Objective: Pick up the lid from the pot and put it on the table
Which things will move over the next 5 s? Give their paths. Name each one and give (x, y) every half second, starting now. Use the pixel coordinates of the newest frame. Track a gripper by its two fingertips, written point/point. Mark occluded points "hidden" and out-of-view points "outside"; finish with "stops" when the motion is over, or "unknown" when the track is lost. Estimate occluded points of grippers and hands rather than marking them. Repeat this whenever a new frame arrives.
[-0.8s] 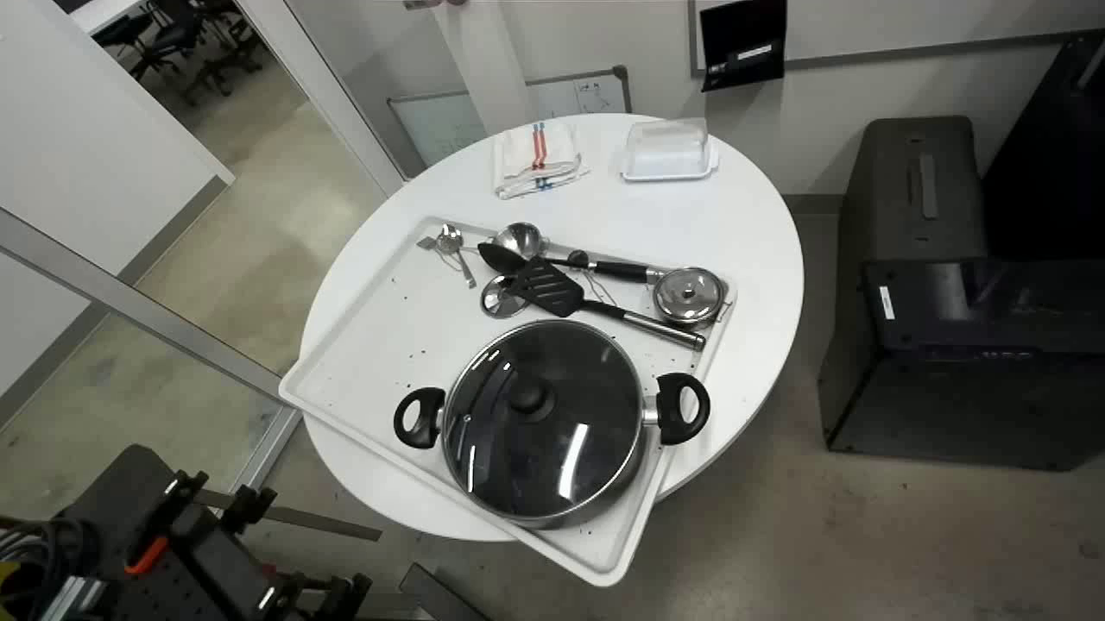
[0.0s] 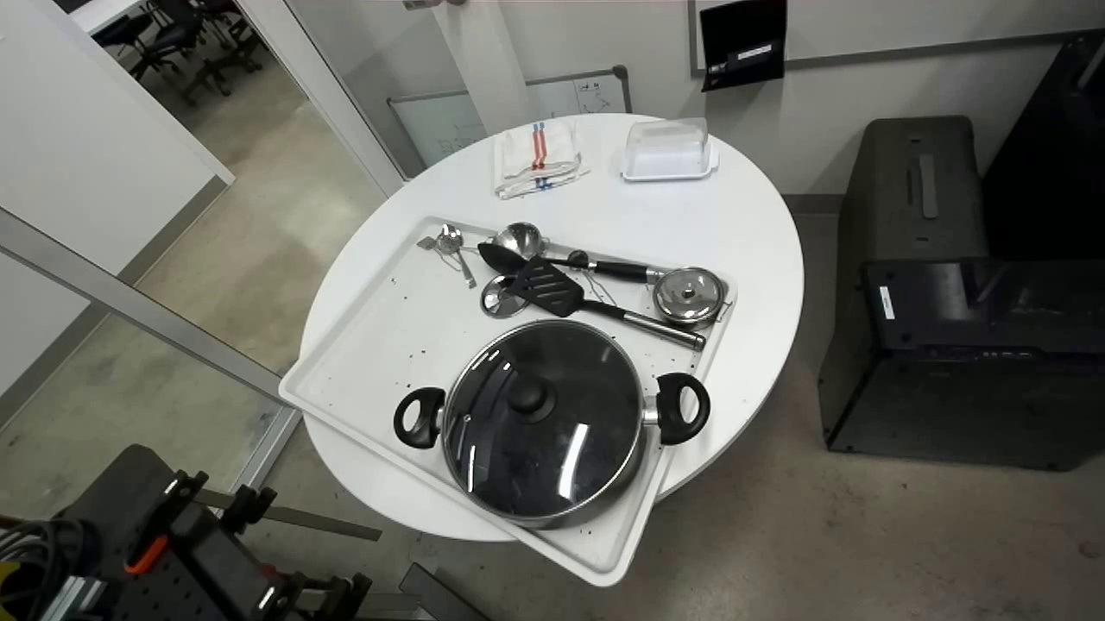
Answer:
gripper: outside outside (26, 279)/outside (190, 296)/(159, 240) (327, 316)/(307, 255) (432, 338)/(416, 277) (495, 357)/(477, 299) (518, 394)/(501, 335) (529, 416)/(513, 358) (533, 417)/(517, 363) (540, 413)/(526, 369)

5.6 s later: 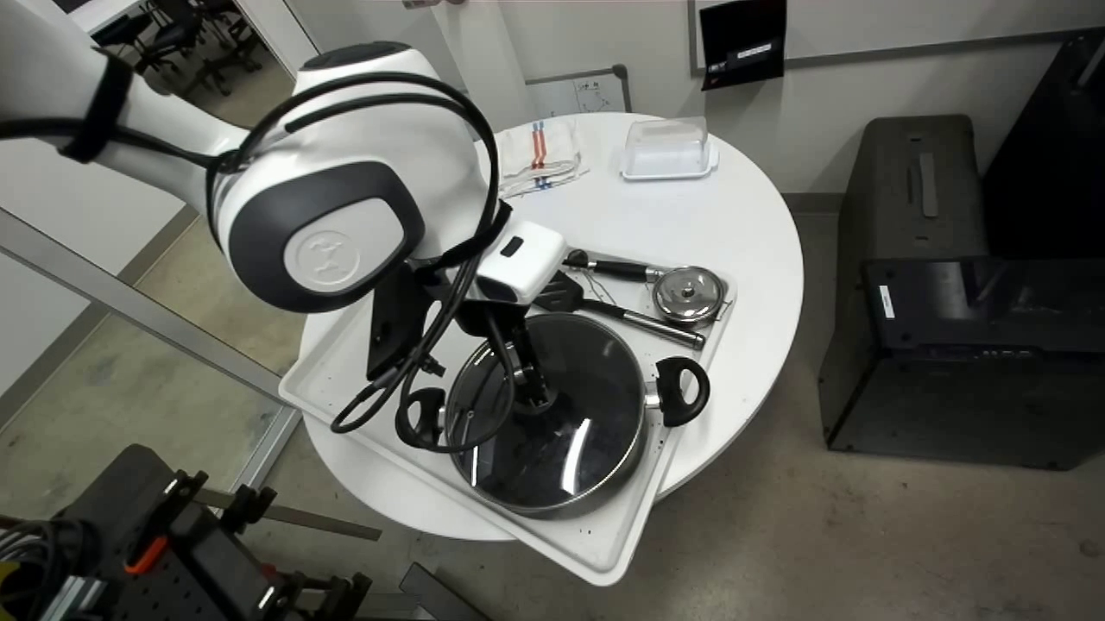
glass lid with black knob: (546, 409) (540, 385) (535, 361) (516, 339) (467, 324) (417, 315) (378, 318) (374, 332) (391, 352) (407, 366) (413, 369)
gripper: (545, 404)/(536, 375) (546, 398)/(537, 369) (546, 363)/(537, 334) (518, 325)/(505, 303) (465, 302)/(450, 290) (410, 290)/(396, 287) (370, 291)/(355, 292) (362, 305)/(345, 307) (388, 330)/(369, 334) (405, 347)/(385, 352) (411, 348)/(390, 353)

